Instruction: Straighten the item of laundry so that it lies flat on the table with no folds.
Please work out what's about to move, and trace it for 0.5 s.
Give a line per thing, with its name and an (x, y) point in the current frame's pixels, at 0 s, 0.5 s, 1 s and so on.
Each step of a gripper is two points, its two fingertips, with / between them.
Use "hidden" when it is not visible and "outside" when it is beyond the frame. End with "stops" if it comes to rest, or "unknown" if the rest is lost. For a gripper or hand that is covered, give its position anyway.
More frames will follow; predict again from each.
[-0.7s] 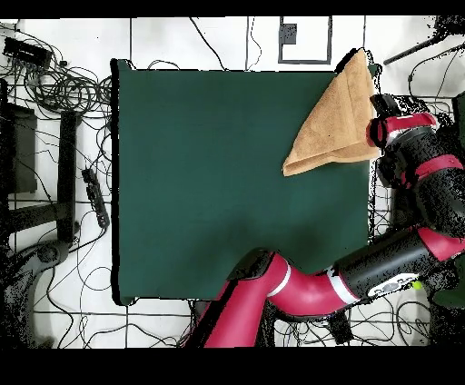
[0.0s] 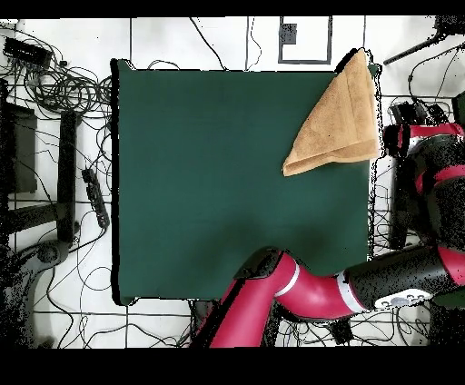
gripper: (416, 104)/(416, 104) (391, 93)/(391, 93)

